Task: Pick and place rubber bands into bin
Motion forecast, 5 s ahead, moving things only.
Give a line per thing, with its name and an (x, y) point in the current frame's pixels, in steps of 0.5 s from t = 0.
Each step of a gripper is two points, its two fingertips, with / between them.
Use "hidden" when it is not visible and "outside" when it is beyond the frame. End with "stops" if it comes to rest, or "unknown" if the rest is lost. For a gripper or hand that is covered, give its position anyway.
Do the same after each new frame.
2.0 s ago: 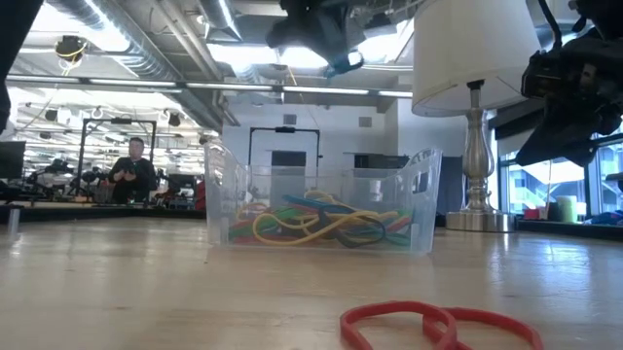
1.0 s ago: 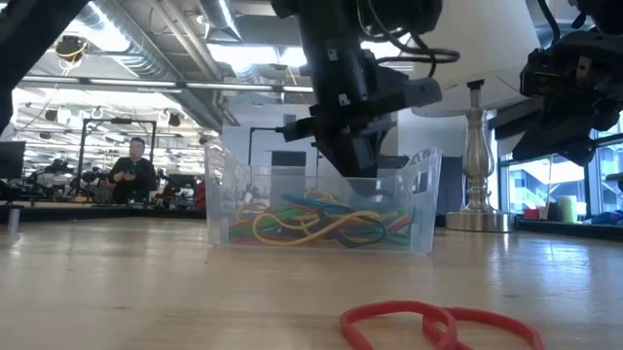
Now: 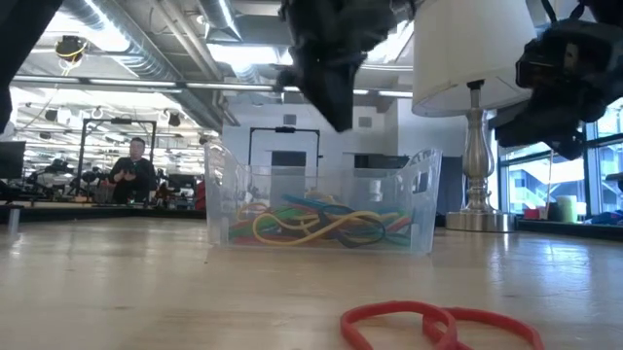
clear plastic bin: (322, 201) (322, 201) (322, 201) (315, 201) (307, 201) stops
black rubber band: hidden hidden hidden hidden hidden hidden hidden hidden (368, 132) (291, 136) (248, 158)
robot's left gripper: (341, 133)/(345, 132) (333, 115)/(333, 115) (284, 92)/(284, 92) (242, 58)/(242, 58) (203, 59)/(203, 59) (185, 64)/(185, 64) (185, 62)/(185, 62) (185, 62)/(185, 62) (184, 64)/(184, 64) (176, 85)/(175, 85) (174, 86)/(174, 86)
robot's right gripper: (500, 142)/(500, 145) (469, 148)/(470, 150) (436, 193)/(447, 195) (402, 235)/(421, 237) (387, 213)/(387, 213) (384, 157)/(386, 158) (377, 210)/(399, 214) (383, 233)/(392, 233) (361, 146)/(362, 146) (294, 77)/(294, 77) (246, 183)/(246, 183)

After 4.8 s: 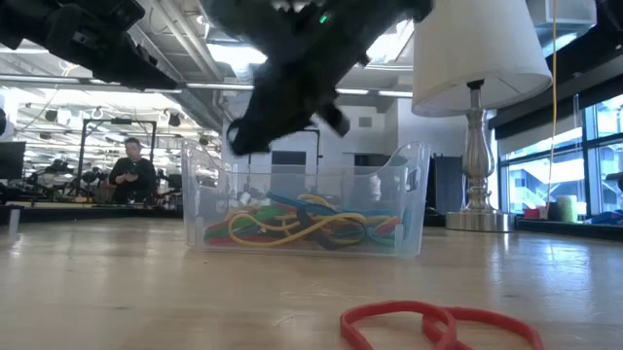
black rubber band: (245, 138) (253, 189) (237, 201) stops
red rubber band: (440, 331) (440, 331) (440, 331) (440, 331) (440, 331) (440, 331) (440, 331) (440, 331) (441, 331) (443, 332) (417, 295)
robot's left gripper: (175, 87)/(175, 87) (174, 86)/(174, 86) (174, 86)/(174, 86) (178, 77)/(178, 77) (204, 55)/(204, 55) (269, 41)/(267, 40) (407, 99)/(377, 94) (459, 225)/(420, 239) (442, 336)/outside (408, 341)/(408, 341) (491, 83)/(491, 83)
robot's right gripper: (242, 144)/(242, 144) (245, 194)/(249, 195) (239, 164)/(256, 171) (294, 97)/(303, 106) (462, 84)/(463, 87) (560, 101)/(559, 102) (618, 95)/(617, 96) outside outside outside outside

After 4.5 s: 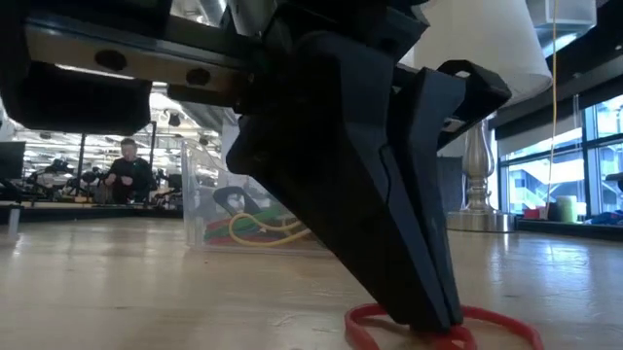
red rubber band: (443, 332) (417, 295) (390, 257) (364, 220) stops
green rubber band: hidden hidden hidden hidden hidden hidden hidden hidden (611, 228) (503, 116) (335, 125)
robot's left gripper: (408, 341)/(408, 341) (491, 83)/(491, 83) outside (324, 98)/(324, 98) (323, 94)/(323, 94) (284, 68)/(284, 68) (216, 63)/(216, 63) (199, 56)/(199, 56) stops
robot's right gripper: outside outside outside outside (610, 97)/(609, 99) outside outside outside outside (485, 95)/(485, 95) (317, 95)/(317, 95)

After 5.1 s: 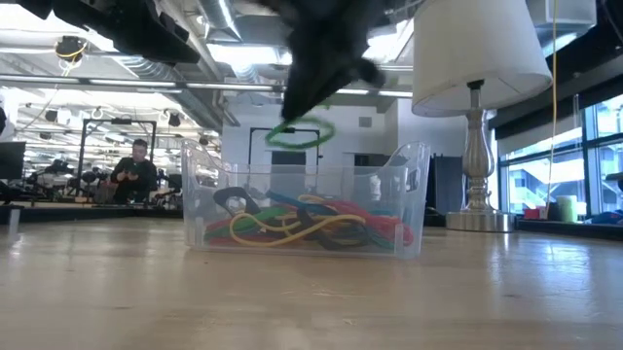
green rubber band: (300, 134) (296, 160) (293, 186) (290, 206) stops
robot's left gripper: (198, 60)/(198, 59) (198, 60)/(197, 60) (198, 59)/(197, 59) (193, 58)/(192, 58) (178, 75)/(178, 75) (160, 78)/(160, 78) stops
robot's right gripper: (291, 115)/(291, 115) (276, 188)/(278, 189) (284, 155)/(301, 160) (392, 114)/(404, 116) (548, 61)/(558, 72) (572, 72)/(580, 81) (582, 74)/(589, 83) outside outside outside outside

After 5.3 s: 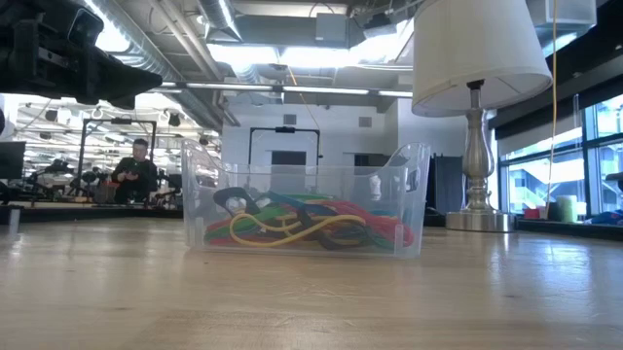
green rubber band: hidden hidden (318, 131) (338, 164) (343, 171) (325, 140) (317, 143) (314, 168) (311, 193) (310, 203) (310, 203)
robot's right gripper: outside outside (320, 127)/(320, 127) (339, 183)/(340, 184) (351, 180)/(356, 187) (346, 156)/(354, 166) (328, 125)/(337, 136) (326, 132)/(330, 138) (358, 141)/(358, 141) (433, 130)/(433, 130) (482, 111)/(482, 111)

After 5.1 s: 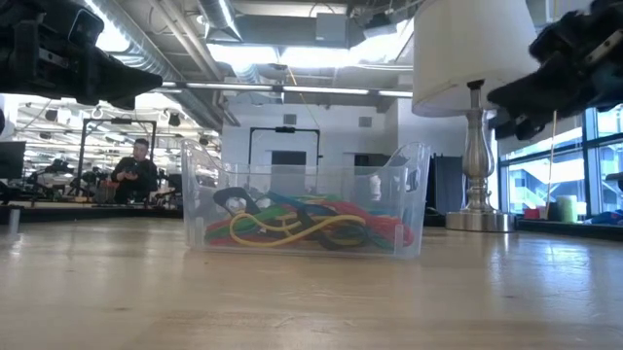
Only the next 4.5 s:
robot's right gripper: (487, 100)/(487, 100) (506, 78)/(505, 78) (503, 82)/(503, 83) stops

